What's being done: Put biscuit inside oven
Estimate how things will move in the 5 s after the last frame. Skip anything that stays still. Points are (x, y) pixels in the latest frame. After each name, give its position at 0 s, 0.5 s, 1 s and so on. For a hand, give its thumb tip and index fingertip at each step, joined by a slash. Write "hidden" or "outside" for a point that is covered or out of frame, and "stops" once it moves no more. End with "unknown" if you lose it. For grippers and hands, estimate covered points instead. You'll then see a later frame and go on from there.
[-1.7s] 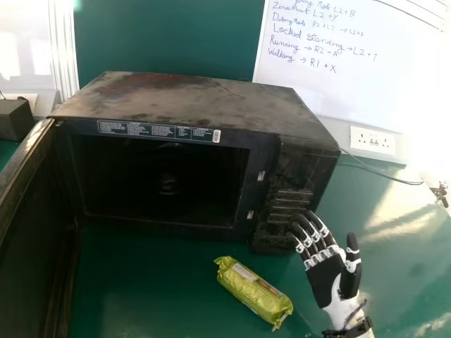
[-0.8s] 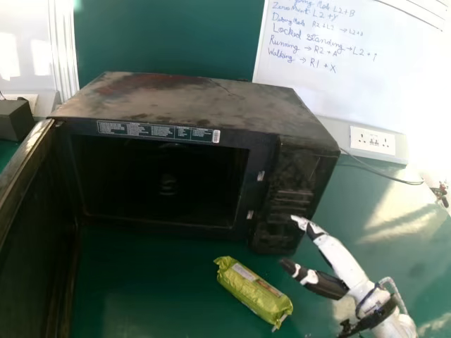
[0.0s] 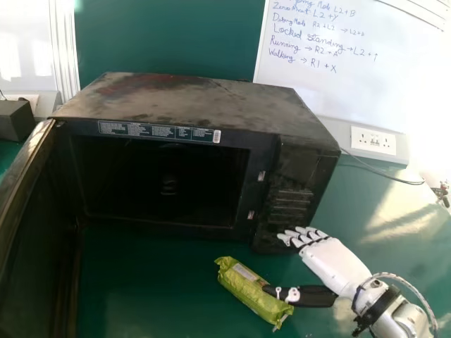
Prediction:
black microwave oven door: (35, 248) (40, 249) (43, 250) stops
right robot hand: (263, 288)/(277, 235) (264, 289)/(275, 245) (263, 293)/(272, 251) (258, 299)/(268, 249) (253, 305)/(265, 251) (248, 308)/(261, 257) (243, 305)/(257, 255) (240, 304)/(254, 253) (236, 306)/(250, 254) (232, 309)/(248, 256) (230, 310)/(247, 260)

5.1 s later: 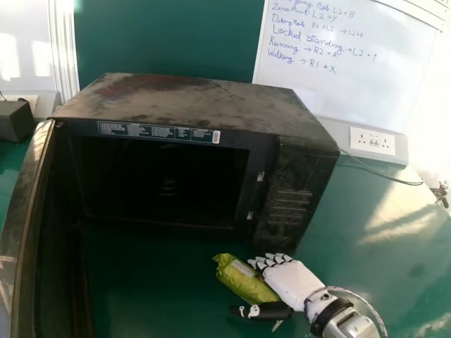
green biscuit packet: (252, 289) (252, 289) (256, 290) (260, 292) (261, 293) (256, 293) (241, 288) (228, 283) (213, 278) (198, 264) (187, 238)
right robot hand: (230, 310)/(247, 261) (231, 310)/(247, 263) (235, 303)/(254, 266) (239, 295)/(261, 269) (240, 292)/(264, 270) (234, 290)/(258, 270) (220, 283)/(246, 265) (209, 274)/(235, 260) (195, 266)/(221, 255) (182, 250)/(207, 243) (172, 222)/(198, 218)

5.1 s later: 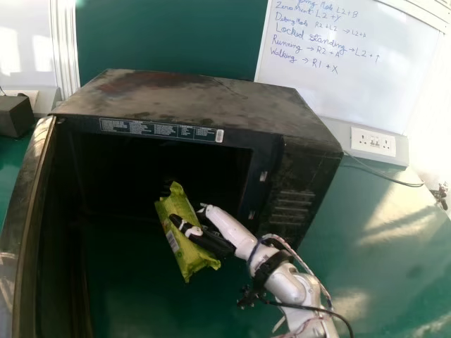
green biscuit packet: (185, 232) (177, 219) (172, 207) (169, 196) (166, 184) (174, 184) (177, 188) (176, 190) (172, 192) (167, 193) (166, 193)
right robot hand: (170, 216)/(196, 213) (161, 203)/(188, 200) (157, 192)/(184, 189) (153, 182)/(181, 178) (150, 172)/(178, 168) (158, 172)/(185, 168) (161, 176)/(188, 172) (162, 180)/(187, 175) (157, 183)/(183, 176) (152, 185)/(178, 177) (151, 184)/(178, 177)

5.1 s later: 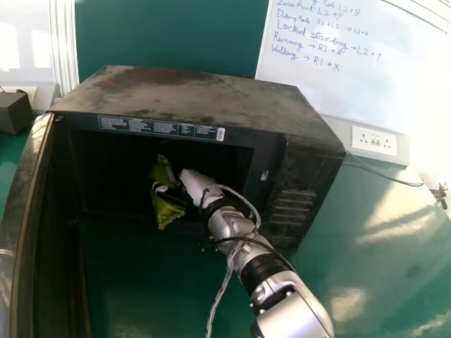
green biscuit packet: (166, 193) (161, 195) (158, 199) stops
right robot hand: (151, 184)/(178, 177) (150, 181)/(172, 177) (149, 179)/(167, 175) (151, 181)/(167, 174) (157, 185)/(170, 177) (166, 192)/(173, 182) (180, 200)/(182, 191) (212, 203)/(199, 197) (263, 207)/(228, 207) (301, 212)/(258, 219) (333, 213)/(286, 219)

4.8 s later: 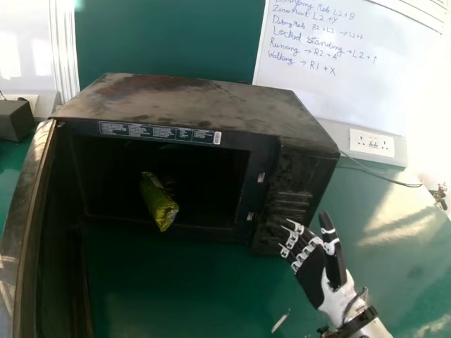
black microwave oven door: (44, 250) (44, 250) (44, 250) (44, 250) (46, 250) (51, 250) (62, 251) (86, 249) (118, 243) (141, 229) (156, 212)
left robot hand: outside outside outside outside outside outside (7, 337)/(28, 257) (43, 336)/(59, 245) (76, 327)/(90, 236) (101, 312)/(117, 230) (127, 298)/(145, 224)
right robot hand: (323, 212)/(278, 218) (347, 215)/(297, 221) (357, 224)/(308, 229) (366, 232)/(319, 236) (372, 237)/(326, 241) (370, 237)/(328, 239) (370, 238)/(329, 239) (371, 237)/(329, 238) (369, 236)/(327, 236) stops

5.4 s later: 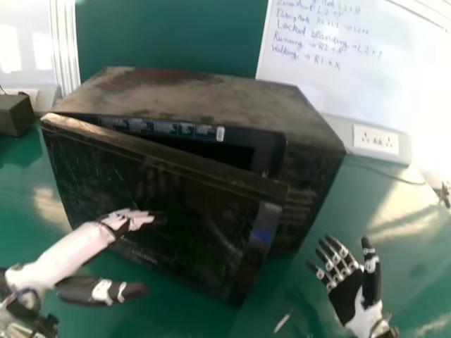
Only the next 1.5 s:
black microwave oven door: (161, 203) (163, 194) (164, 185) (165, 182)
left robot hand: (147, 289)/(166, 219) (169, 272)/(186, 213) (192, 255)/(207, 207) (208, 238)/(220, 197)

